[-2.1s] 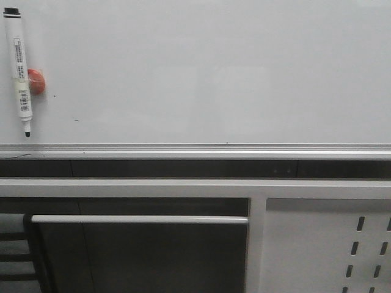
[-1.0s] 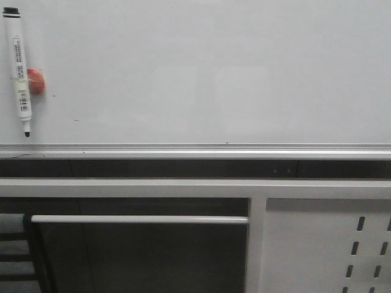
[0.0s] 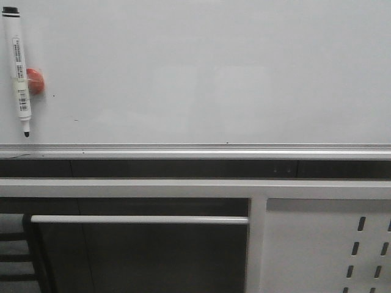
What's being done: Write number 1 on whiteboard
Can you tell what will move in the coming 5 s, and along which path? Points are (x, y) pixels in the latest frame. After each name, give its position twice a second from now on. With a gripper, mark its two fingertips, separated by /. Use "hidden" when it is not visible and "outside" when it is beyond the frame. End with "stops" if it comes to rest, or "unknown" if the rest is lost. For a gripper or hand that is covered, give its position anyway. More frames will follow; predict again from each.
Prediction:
white marker with red magnet: (21, 73) (21, 73) (21, 73) (21, 73) (21, 73) (21, 73) (21, 73) (21, 73) (29, 75) (68, 85) (103, 107)
left gripper: outside outside outside outside outside outside (15, 160)/(35, 141) (32, 128)/(46, 112) (45, 119)/(49, 105) (86, 124)/(81, 118) (118, 152)/(108, 139)

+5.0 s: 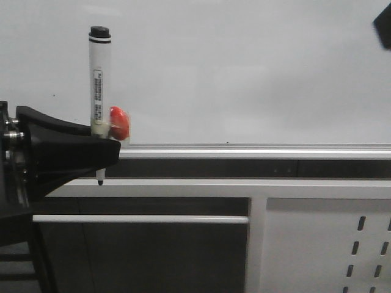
white marker with red magnet: (103, 107) (100, 138) (116, 132) (147, 121) (158, 109) (163, 105) (162, 102) (183, 94) (188, 78) (222, 73) (252, 75)
left gripper: (118, 152)/(108, 139) (105, 186)/(96, 169) (113, 177)/(103, 156) (137, 164)/(127, 140) (152, 154)/(140, 130) (155, 151)/(144, 127) (150, 144)/(140, 120) (116, 121)/(97, 87) (63, 120)/(39, 91) (27, 112)/(8, 94) (12, 115)/(1, 103)
right gripper: (376, 27)/(385, 44) (246, 87)/(257, 100) (202, 79)/(225, 90) (166, 63)/(205, 74) (163, 66)/(202, 76) (172, 67)/(199, 75) (173, 65)/(201, 73) (196, 52)/(223, 59) (203, 32)/(232, 38) (252, 27)/(276, 33) (292, 42)/(308, 46)

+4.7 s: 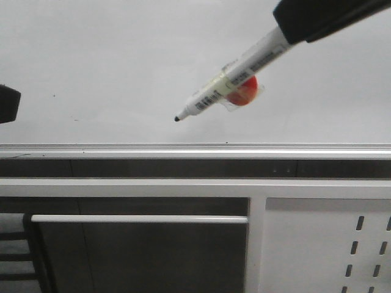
white marker with red magnet: (243, 74) (258, 75) (250, 42) (254, 17) (251, 2) (246, 6) (246, 27) (248, 56) (242, 75) (197, 94) (182, 111)
left gripper: (17, 106)/(2, 95) (8, 121)/(0, 109) (9, 118)/(0, 107) (9, 117)/(0, 105) (10, 114)/(0, 103) (11, 111)/(0, 100) (12, 110)/(0, 99) (13, 108)/(0, 97) (15, 103)/(1, 92) (22, 101)/(8, 86) (29, 139)/(19, 96)
right gripper: (283, 29)/(304, 35) (299, 50)/(312, 53) (290, 16)/(303, 18) outside outside outside (277, 12)/(288, 13) (274, 39)/(286, 41) (270, 56)/(282, 58) (238, 66)/(253, 71) (218, 83)/(234, 88)

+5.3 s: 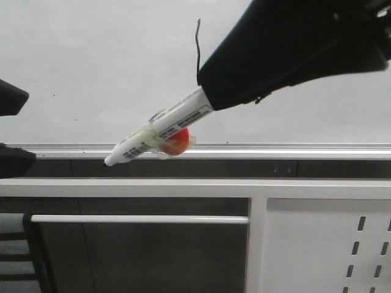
white marker with red magnet: (172, 121) (161, 118) (150, 106) (139, 82) (140, 84) (141, 87) (141, 87) (136, 85) (117, 79) (88, 58) (55, 28)
left gripper: (32, 161)/(25, 102) (77, 174)/(71, 115) (105, 144)/(97, 90) (108, 137)/(101, 92) (108, 134)/(103, 95) (109, 131)/(105, 98) (109, 129)/(105, 99) (104, 129)/(99, 99) (87, 129)/(78, 105) (73, 107)/(62, 93) (53, 71)/(40, 60)
right gripper: (206, 93)/(223, 98) (196, 83)/(215, 89) (187, 67)/(210, 74) (175, 38)/(207, 47) (175, 39)/(208, 50) (176, 41)/(209, 53) (172, 42)/(211, 55) (160, 32)/(222, 45) (190, 3)/(242, 11) (211, 25)/(270, 44) (249, 68)/(281, 87)

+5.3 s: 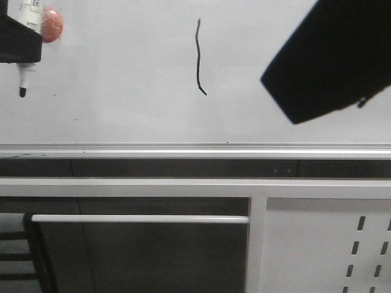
white marker with red magnet: (35, 10) (31, 16) (30, 17) (27, 13) (26, 8) (30, 3) (41, 0) (56, 0) (61, 2) (58, 11) (56, 20)
left gripper: (40, 49)/(27, 40) (37, 55)/(24, 32) (36, 55)/(27, 28) (33, 52)/(29, 25) (32, 47)/(29, 20) (36, 37)/(32, 12) (45, 28)/(38, 6) (57, 18)/(46, 5) (62, 5)/(52, 4) (63, 32)/(56, 24) (65, 58)/(60, 45)

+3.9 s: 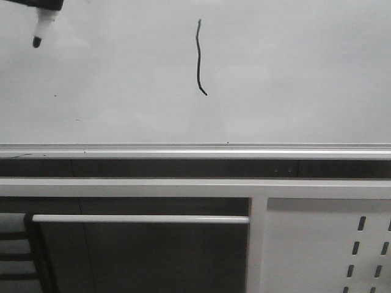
white marker with red magnet: (61, 0) (59, 9) (56, 18) (54, 27) (59, 49) (64, 71) (67, 84) (71, 78) (76, 66) (72, 53) (68, 39)
left gripper: (62, 0)/(51, 0) (63, 26)/(55, 20) (65, 53)/(59, 41) (66, 79)/(64, 61) (74, 105)/(68, 83) (81, 131)/(72, 105) (87, 146)/(75, 118) (92, 138)/(81, 113) (98, 122)/(86, 100) (95, 109)/(83, 87) (93, 96)/(79, 74)

